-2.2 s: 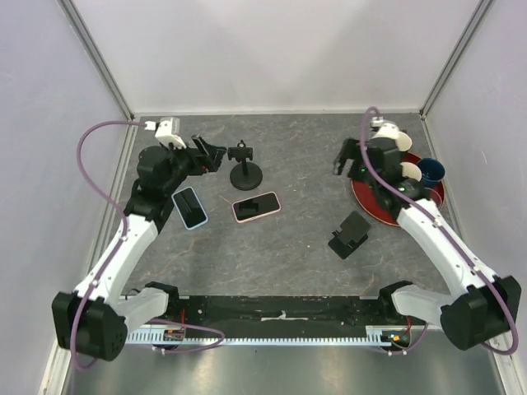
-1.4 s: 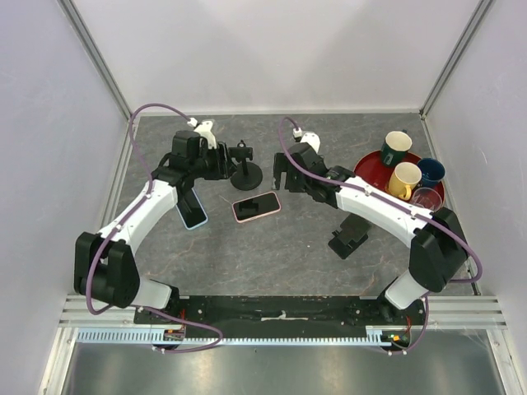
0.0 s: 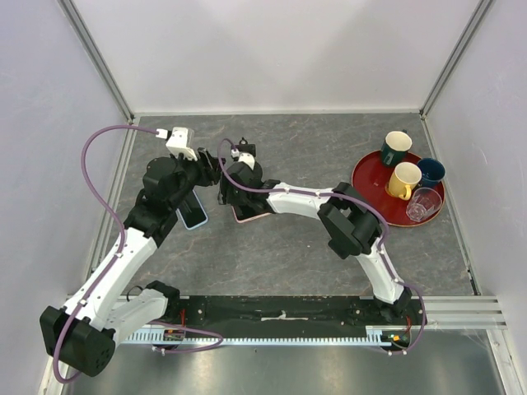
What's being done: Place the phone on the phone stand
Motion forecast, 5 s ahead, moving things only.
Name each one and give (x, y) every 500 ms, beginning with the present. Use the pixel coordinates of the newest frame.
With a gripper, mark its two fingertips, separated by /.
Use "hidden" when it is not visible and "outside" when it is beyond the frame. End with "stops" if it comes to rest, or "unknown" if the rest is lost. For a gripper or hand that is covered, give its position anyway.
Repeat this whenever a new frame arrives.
pink-cased phone: (256, 207) (252, 207) hidden (290, 214) (291, 214) (291, 214) (287, 219) (285, 218) (283, 217) (278, 221) (280, 225)
robot's left gripper: (210, 157)/(224, 158) (210, 157)/(224, 158) (209, 157)/(223, 158) (213, 159)/(226, 160) (215, 161)/(229, 162) (213, 161)/(226, 161) (212, 161)/(226, 160) (213, 161)/(226, 161) (230, 165)/(240, 165) (237, 167)/(245, 166) (243, 171)/(250, 171)
robot's right gripper: (221, 196)/(237, 196) (224, 199)/(238, 198) (259, 224)/(277, 222) (273, 216)/(298, 205) (288, 206)/(308, 195) (279, 213)/(299, 203) (270, 219)/(292, 208) (271, 215)/(292, 208) (270, 213)/(291, 208) (264, 214)/(285, 213) (267, 215)/(288, 214)

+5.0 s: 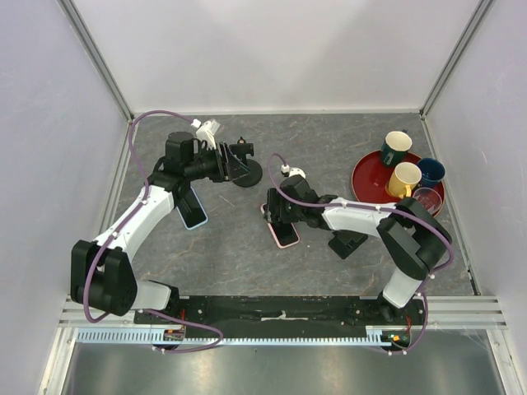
pink-cased phone: (280, 225) (281, 225) (281, 225) (280, 225) (293, 225) (314, 204) (315, 204) (308, 207) (302, 207) (296, 201) (286, 189)
robot's left gripper: (243, 171)/(250, 171) (243, 171)/(250, 171) (242, 171)/(250, 171) (243, 171)/(250, 171) (242, 171)/(250, 170) (262, 180)/(269, 182) (288, 200)/(299, 210) (290, 210)/(299, 218) (291, 211)/(297, 217) (293, 214)/(294, 215) (276, 197)/(277, 198)
robot's right gripper: (267, 215)/(288, 214) (267, 220)/(290, 213) (269, 226)/(292, 217) (271, 226)/(290, 218) (284, 227)/(305, 221) (310, 195)/(330, 201) (312, 195)/(325, 206) (305, 196)/(315, 207) (299, 198)/(310, 209) (294, 200)/(308, 207) (279, 206)/(298, 197)

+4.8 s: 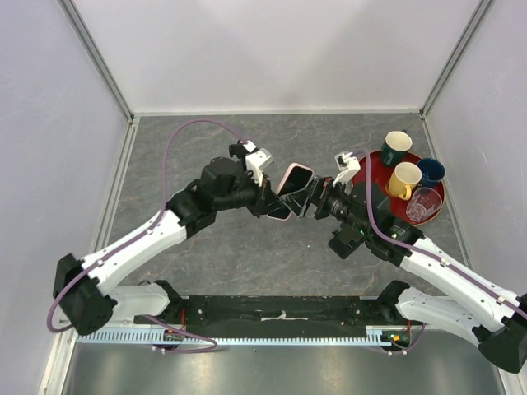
pink-cased phone: (291, 192) (278, 184) (284, 196) (285, 196) (287, 197) (290, 196) (287, 209) (282, 218) (279, 222) (275, 216) (246, 192)
robot's left gripper: (284, 201)/(284, 202) (274, 194)/(274, 195) (279, 205)/(279, 206) (281, 207)/(280, 208) (283, 208)/(283, 209) (286, 210)/(286, 211) (288, 205)/(287, 221) (287, 209)/(287, 218) (286, 207)/(286, 211) (286, 205)/(286, 206) (245, 170)/(247, 171)
robot's right gripper: (282, 197)/(302, 194) (278, 225)/(291, 209) (281, 229)/(288, 215) (285, 227)/(285, 216) (280, 225)/(280, 220) (279, 220)/(279, 220) (283, 231)/(283, 229) (280, 240)/(280, 238) (280, 242)/(280, 241) (274, 240)/(280, 226) (284, 229)/(303, 224)

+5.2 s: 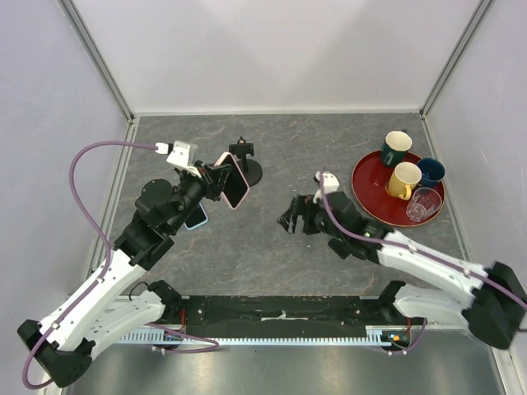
pink-cased phone: (231, 180) (219, 170) (209, 162) (203, 163) (208, 165) (211, 167) (219, 169) (220, 164) (241, 169) (234, 163) (226, 157)
black round-base phone stand: (245, 167) (245, 167) (245, 167) (245, 167) (245, 167) (245, 166) (245, 176) (246, 195) stops
robot's left gripper: (228, 163)/(230, 164) (214, 154)/(216, 154) (205, 145)/(207, 145) (194, 146)/(196, 146) (200, 148)/(202, 147) (204, 150)/(206, 149) (213, 152)/(214, 152) (212, 145)/(214, 145) (237, 152)/(238, 153) (255, 162)/(256, 163) (226, 144)/(227, 145)
robot's right gripper: (279, 219)/(302, 216) (252, 173)/(274, 170) (245, 159)/(261, 156) (246, 152)/(255, 150) (251, 150)/(256, 149) (257, 148)/(257, 148) (258, 159)/(258, 159) (260, 176)/(260, 176) (256, 189)/(267, 179) (280, 180)/(289, 171) (264, 184)/(271, 176)

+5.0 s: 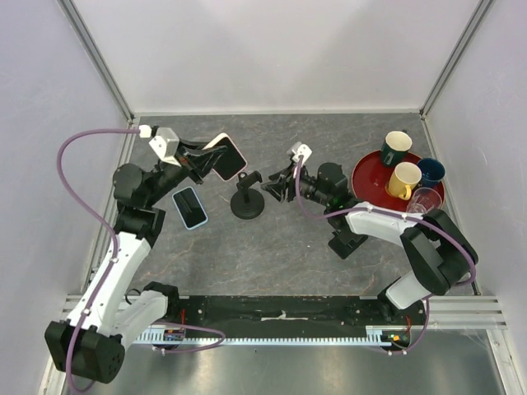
pink-cased phone: (226, 157) (226, 159) (228, 159) (230, 160) (234, 163) (245, 173) (261, 186) (266, 190) (264, 190) (262, 190) (260, 185)
black round-base phone stand: (247, 197) (247, 197) (247, 197) (247, 197) (246, 197) (247, 200) (249, 207) (248, 209) (248, 209) (248, 208) (246, 198)
robot's left gripper: (225, 143)/(226, 144) (223, 143)/(224, 144) (225, 144)/(226, 145) (227, 144)/(228, 145) (227, 144)/(229, 145) (242, 157)/(243, 158) (265, 173)/(265, 175) (272, 178)/(272, 180) (268, 179)/(269, 181) (267, 179)/(267, 180) (263, 171)/(265, 172)
robot's right gripper: (263, 185)/(270, 177) (262, 180)/(266, 175) (260, 182)/(265, 175) (257, 181)/(262, 175) (259, 174)/(259, 174) (260, 176)/(260, 176) (260, 183)/(260, 183) (259, 184)/(259, 184) (260, 184)/(260, 184) (263, 182)/(263, 182) (273, 175)/(273, 175)

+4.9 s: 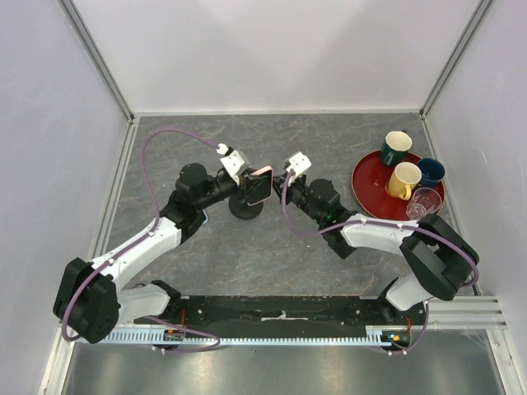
black round-base phone stand: (246, 198) (248, 196) (249, 196) (240, 195) (230, 195) (228, 197) (242, 203) (250, 206) (251, 208) stops
robot's left gripper: (264, 173)/(265, 174) (261, 166)/(263, 167) (262, 162)/(263, 163) (251, 152)/(253, 153) (235, 150)/(237, 150) (244, 169)/(246, 170) (258, 181)/(259, 183) (260, 182)/(261, 184) (259, 182)/(260, 183) stops
robot's right gripper: (271, 176)/(271, 176) (274, 173)/(274, 173) (274, 172)/(274, 172) (276, 173)/(276, 173) (270, 174)/(274, 172) (269, 184)/(279, 171) (267, 202)/(270, 185) (264, 202)/(265, 187) (258, 200)/(258, 187) (258, 206)/(257, 195) (258, 202)/(257, 196)

